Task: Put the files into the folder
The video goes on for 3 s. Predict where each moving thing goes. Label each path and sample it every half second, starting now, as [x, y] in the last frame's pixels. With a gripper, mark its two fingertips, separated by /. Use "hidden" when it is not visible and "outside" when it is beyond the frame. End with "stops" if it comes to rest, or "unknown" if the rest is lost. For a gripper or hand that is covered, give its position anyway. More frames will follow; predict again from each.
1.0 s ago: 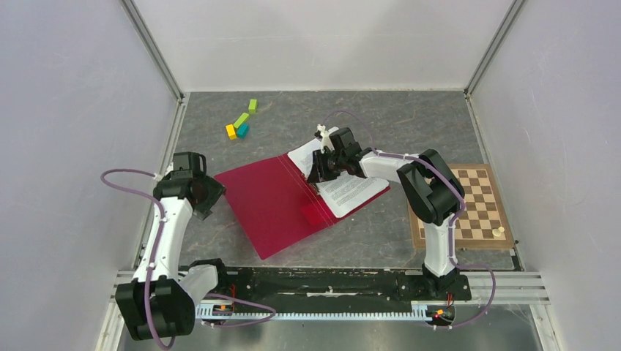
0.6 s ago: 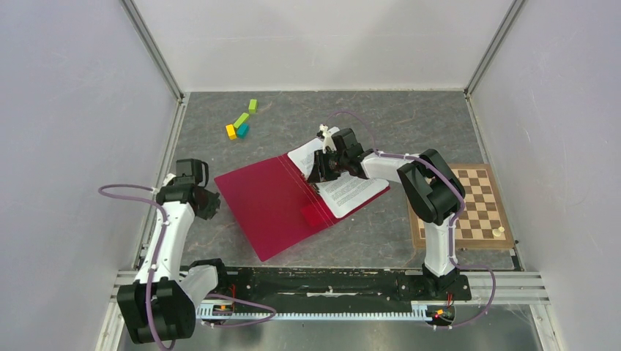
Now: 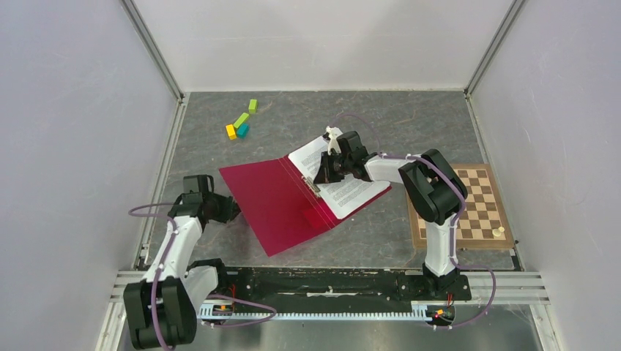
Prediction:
red folder: [303, 193] [305, 195] [313, 199] [316, 199] [319, 203] stops
white printed sheets: [340, 174] [330, 188] [322, 201] stops
robot's left gripper: [241, 207]/[242, 206] [251, 173]/[252, 169] [277, 169]/[278, 166] [301, 183]/[304, 180] [316, 204]/[321, 200] [306, 180]/[322, 173] [272, 163]/[294, 158]
robot's right gripper: [314, 183]/[314, 183] [299, 194]/[299, 194] [297, 195]/[298, 195] [338, 159]/[361, 161] [349, 169]/[374, 169] stops

